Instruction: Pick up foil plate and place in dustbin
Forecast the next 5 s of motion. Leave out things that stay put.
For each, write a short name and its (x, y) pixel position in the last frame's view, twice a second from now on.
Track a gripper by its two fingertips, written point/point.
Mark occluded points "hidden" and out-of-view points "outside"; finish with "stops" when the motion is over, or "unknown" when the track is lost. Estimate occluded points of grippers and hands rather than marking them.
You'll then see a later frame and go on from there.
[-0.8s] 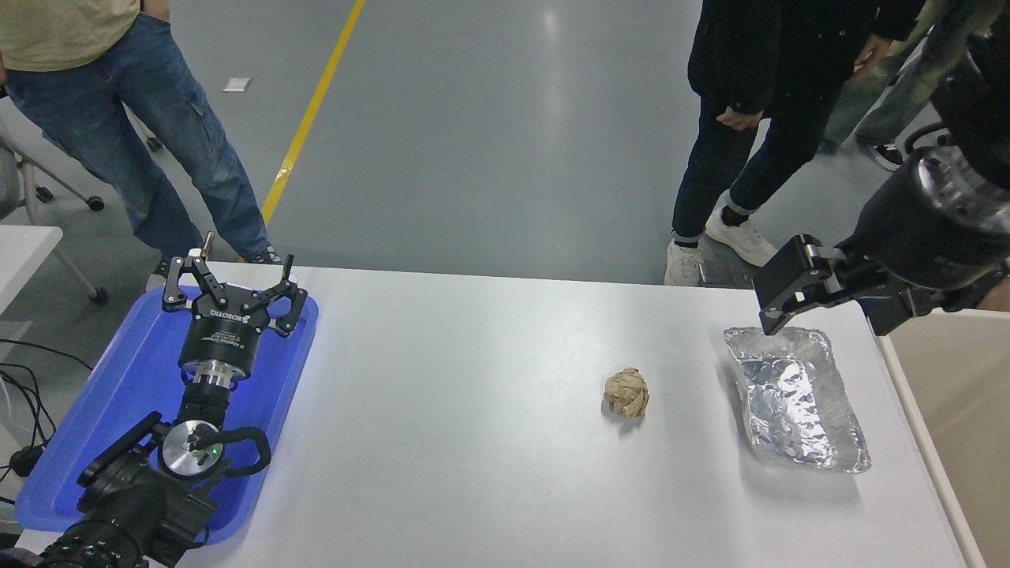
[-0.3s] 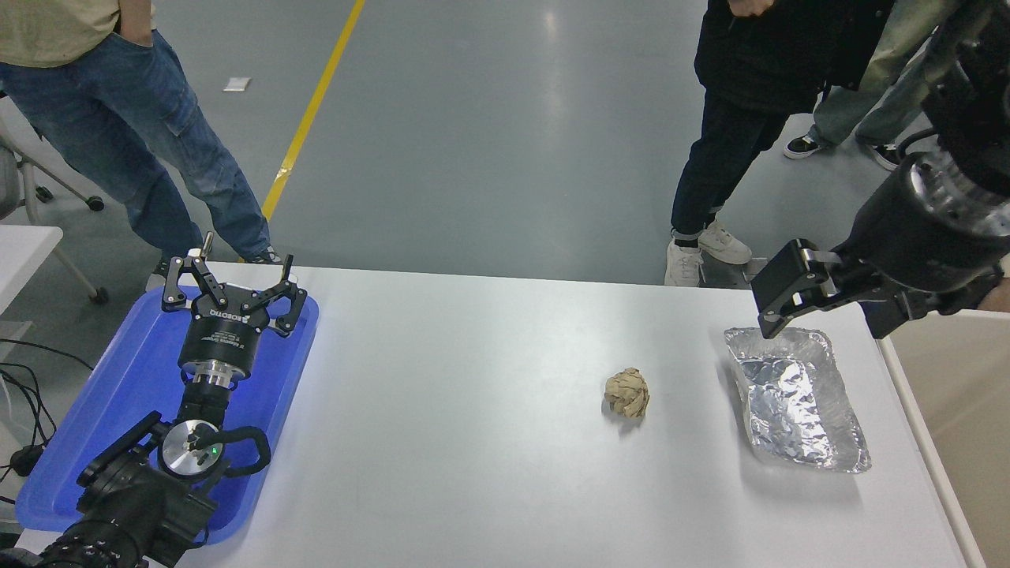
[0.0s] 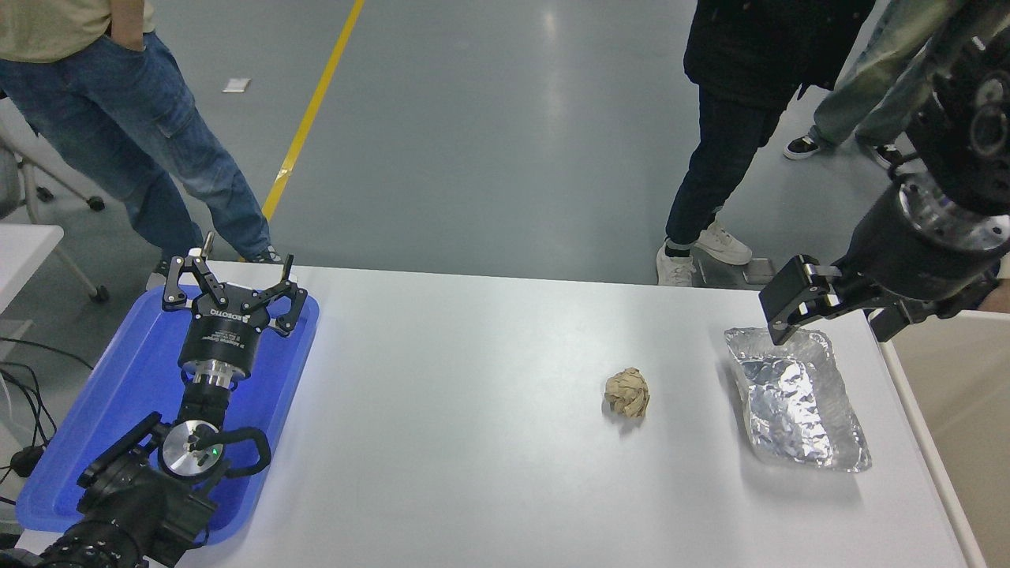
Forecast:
silver foil plate: (795, 399) (795, 399) (795, 399) (795, 399) (804, 399) (804, 383) (829, 339) (862, 277) (933, 255) (994, 238) hidden
robot's right gripper: (784, 338)/(880, 334) (851, 338)/(935, 328) (855, 377)/(927, 373) (834, 398)/(899, 395) (852, 407)/(852, 407) (841, 399)/(841, 399) (877, 358)/(877, 358) (924, 281)/(924, 281) (970, 246)/(970, 246) outside outside

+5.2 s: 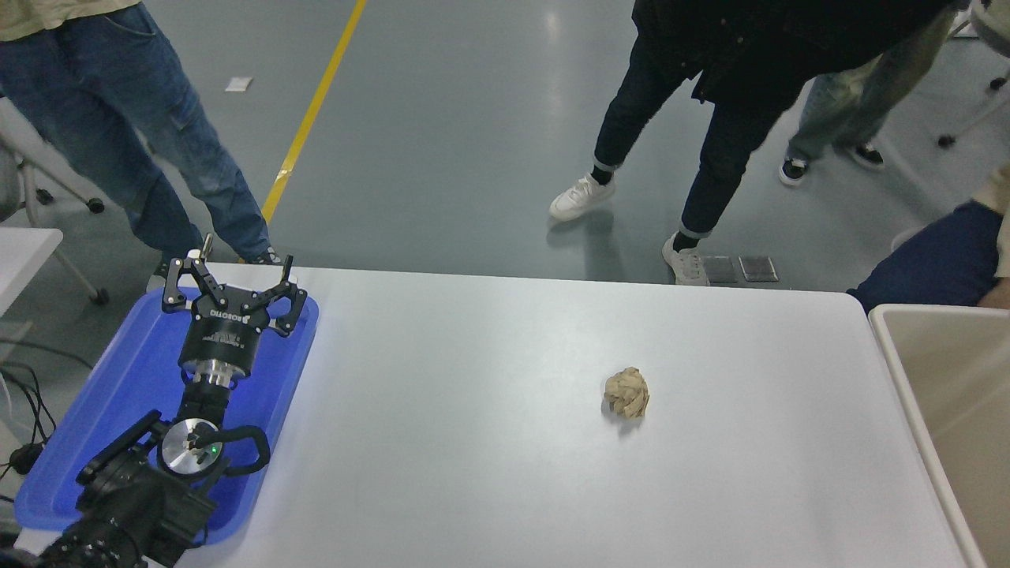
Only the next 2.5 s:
silver foil plate: hidden (1001, 429) (1001, 537) hidden hidden hidden
robot's right gripper: outside outside outside (967, 394)/outside (877, 355)/(948, 375) (820, 339)/(898, 342)

